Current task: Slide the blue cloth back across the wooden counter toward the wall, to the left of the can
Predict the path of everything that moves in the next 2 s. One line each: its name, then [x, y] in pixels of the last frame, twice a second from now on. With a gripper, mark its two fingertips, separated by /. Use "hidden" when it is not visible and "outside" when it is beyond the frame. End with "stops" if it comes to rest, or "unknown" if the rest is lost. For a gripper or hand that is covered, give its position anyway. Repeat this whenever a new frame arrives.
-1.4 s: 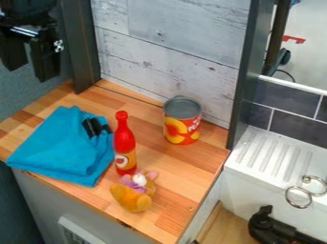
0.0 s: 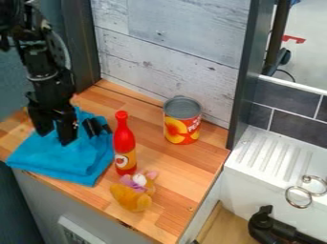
blue folded cloth: [66, 146] [70, 140] [84, 123] [111, 112] [117, 110]
black robot gripper: [46, 133]/[69, 143] [53, 133]/[75, 142] [68, 120]/[88, 128] [97, 110]/[115, 118] [95, 92]/[113, 100]

